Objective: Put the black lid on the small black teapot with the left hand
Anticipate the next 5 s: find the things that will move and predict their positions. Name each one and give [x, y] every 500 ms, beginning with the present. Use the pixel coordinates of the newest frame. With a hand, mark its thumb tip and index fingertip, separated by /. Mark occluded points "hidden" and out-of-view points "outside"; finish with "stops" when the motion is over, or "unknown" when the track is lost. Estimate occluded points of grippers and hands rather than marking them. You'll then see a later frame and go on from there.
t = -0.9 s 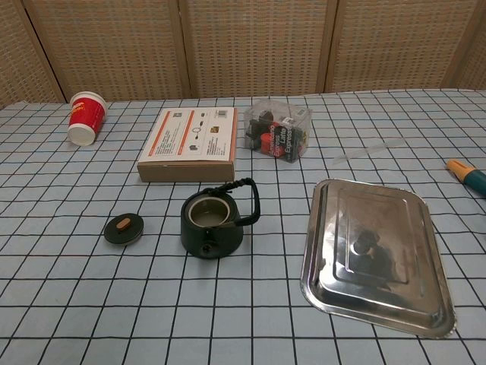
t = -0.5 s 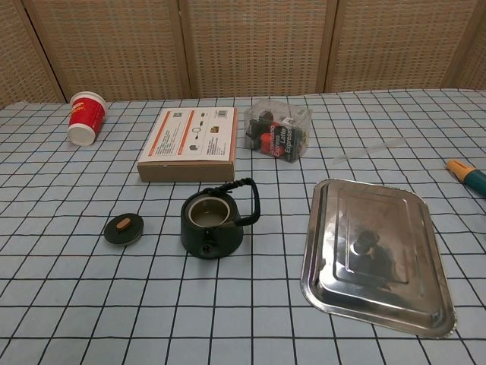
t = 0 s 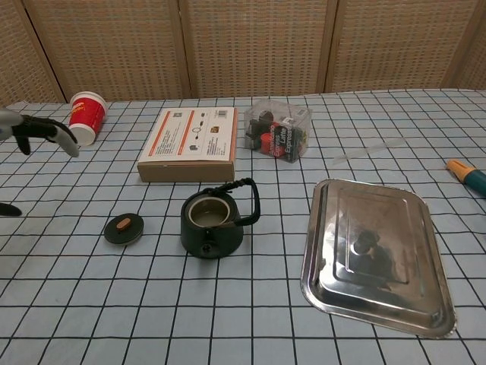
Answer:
black lid with wooden knob: [124, 229] [124, 229] [122, 228] [122, 215] [151, 173] [196, 183] [209, 204] [209, 208] stops
left robot hand: [21, 213]/[77, 155] [79, 237]/[124, 195] [109, 251]/[146, 217] [113, 238]/[142, 209] [143, 199]/[173, 167] [188, 209]/[217, 178] [202, 222]/[231, 189] [207, 209]/[258, 160] [185, 182]/[218, 195] [180, 189]/[209, 211] [179, 181]/[211, 201]

